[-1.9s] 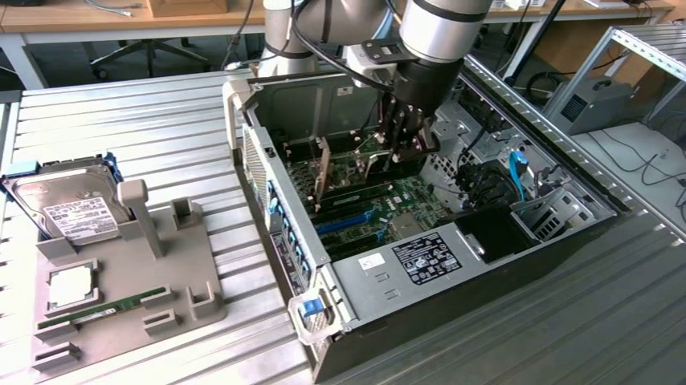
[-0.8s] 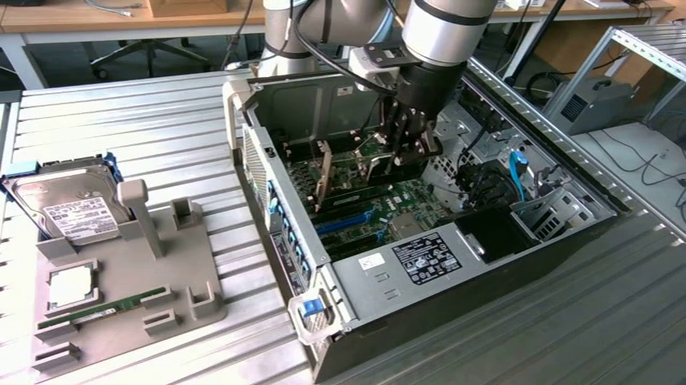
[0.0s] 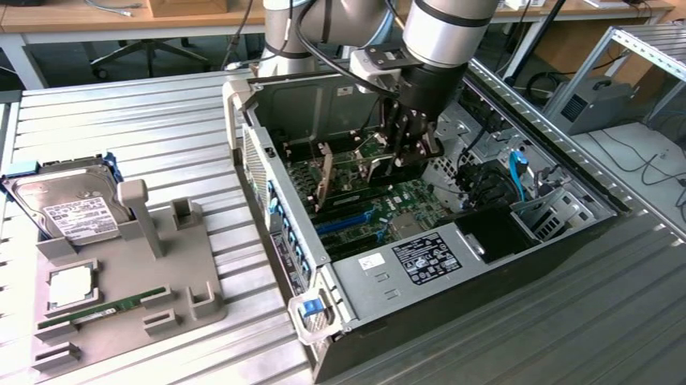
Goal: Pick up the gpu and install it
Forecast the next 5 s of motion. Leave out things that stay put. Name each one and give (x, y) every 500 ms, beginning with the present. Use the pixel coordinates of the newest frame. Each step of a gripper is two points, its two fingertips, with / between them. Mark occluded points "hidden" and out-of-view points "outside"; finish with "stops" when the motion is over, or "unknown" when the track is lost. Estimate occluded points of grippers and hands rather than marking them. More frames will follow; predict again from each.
graphics card with metal bracket: (376, 174) (376, 174) (376, 175) (376, 175) (375, 178) (373, 179) (371, 180) (369, 183) (367, 186) stops
gripper: (389, 159)/(394, 168) (389, 159)/(394, 168) (389, 159)/(394, 168) (389, 160)/(394, 169) (387, 163)/(392, 172) (387, 163)/(392, 172) (384, 164)/(389, 173) (381, 166)/(386, 175) (380, 170)/(384, 179) stops

